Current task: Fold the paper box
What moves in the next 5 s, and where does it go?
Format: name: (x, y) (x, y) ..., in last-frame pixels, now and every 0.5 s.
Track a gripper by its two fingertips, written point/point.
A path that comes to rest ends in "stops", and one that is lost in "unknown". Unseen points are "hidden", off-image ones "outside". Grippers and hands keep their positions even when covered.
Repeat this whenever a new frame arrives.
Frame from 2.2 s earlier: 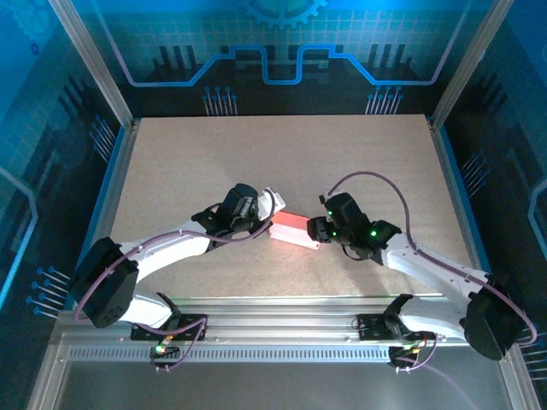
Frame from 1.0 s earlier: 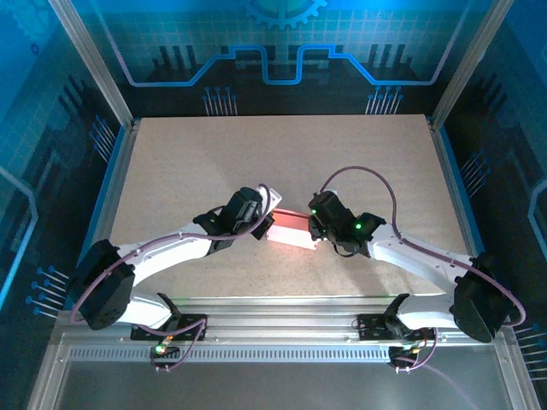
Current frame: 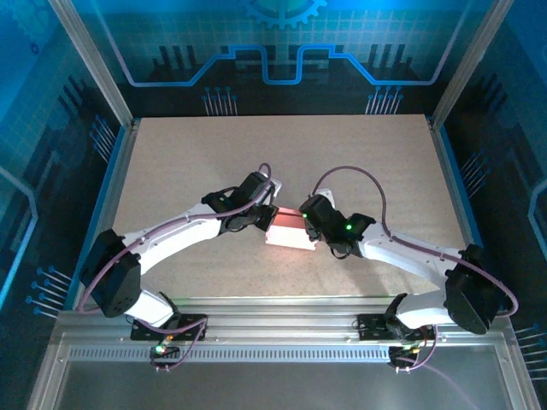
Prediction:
robot's left gripper: (269, 212)/(269, 212) (267, 214)/(267, 214) (270, 212)/(270, 212) (269, 212)/(269, 212) (269, 211)/(269, 211) (267, 215)/(267, 215) (268, 217)/(268, 217) (270, 217)/(270, 217) (271, 216)/(271, 216) (271, 217)/(271, 217) (254, 220)/(277, 227)
robot's right gripper: (315, 222)/(320, 221) (315, 225)/(324, 223) (312, 227)/(325, 225) (313, 227)/(322, 225) (313, 227)/(322, 225) (313, 227)/(322, 225) (313, 227)/(322, 225) (312, 230)/(327, 227) (309, 222)/(332, 217) (297, 216)/(319, 211) (296, 222)/(316, 217)

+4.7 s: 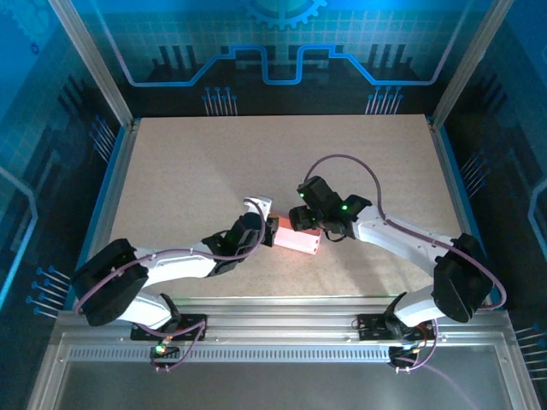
pink paper box: (297, 233) (296, 242) (297, 256) (298, 256) (300, 255) (300, 255) (299, 254) (294, 252) (290, 251) stops
robot's left gripper: (268, 217)/(274, 219) (253, 227)/(279, 240) (253, 235)/(276, 247) (255, 233)/(280, 246) (255, 233)/(280, 246) (255, 233)/(280, 246) (255, 232)/(281, 245) (249, 236)/(275, 249) (245, 237)/(270, 253) (239, 225)/(265, 225) (241, 246)/(259, 242)
robot's right gripper: (297, 218)/(317, 213) (296, 222)/(315, 218) (302, 230)/(321, 226) (300, 220)/(320, 216) (299, 233)/(322, 226) (303, 249)/(322, 236) (301, 256)/(311, 245) (299, 251)/(306, 243) (295, 245)/(303, 237) stops

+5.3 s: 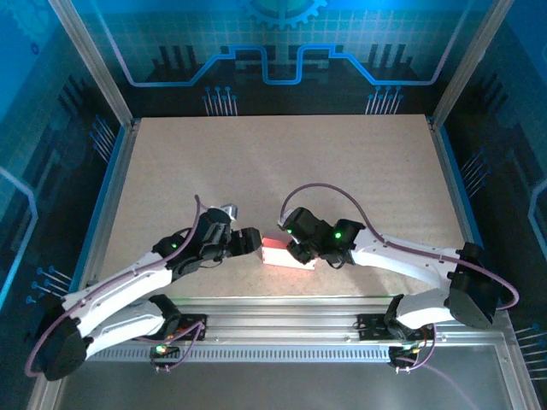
robot's left gripper: (240, 241)/(258, 238) (250, 238)/(267, 234) (254, 241)/(265, 237) (258, 240)/(265, 237) (258, 240)/(266, 237) (257, 237)/(264, 235) (255, 236)/(263, 233) (254, 238)/(262, 235) (255, 239)/(263, 237) (256, 240)/(264, 237) (261, 236)/(264, 235)
robot's right gripper: (295, 248)/(303, 240) (295, 248)/(303, 240) (295, 248)/(303, 240) (291, 252)/(308, 237) (318, 250)/(338, 253) (311, 251)/(327, 260) (307, 248)/(323, 259) (309, 243)/(326, 255) (306, 252)/(320, 260) (308, 255)/(313, 259) (309, 254)/(312, 256)

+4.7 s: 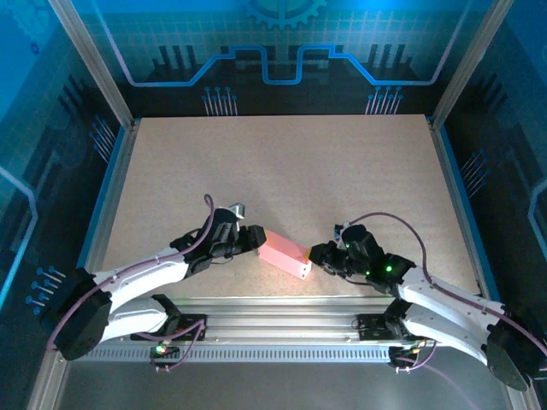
pink paper box: (285, 253) (285, 251) (286, 254) (290, 248) (293, 243) hidden (297, 194) stops
robot's left gripper: (255, 240)/(264, 237) (262, 234)/(264, 233) (252, 241)/(265, 237) (250, 243)/(265, 238) (242, 245)/(263, 240) (213, 231)/(239, 227) (209, 234)/(237, 230) (201, 212)/(231, 212) (175, 211)/(205, 211) (180, 194)/(207, 193) (179, 192)/(207, 192)
robot's right gripper: (309, 257)/(312, 259) (310, 252)/(313, 253) (290, 246)/(314, 234) (289, 258)/(301, 241) (293, 253)/(300, 242) (302, 205)/(309, 194) (288, 209)/(301, 185) (325, 201)/(353, 191) (369, 211)/(401, 210) (358, 197)/(386, 194) (353, 192)/(381, 188)

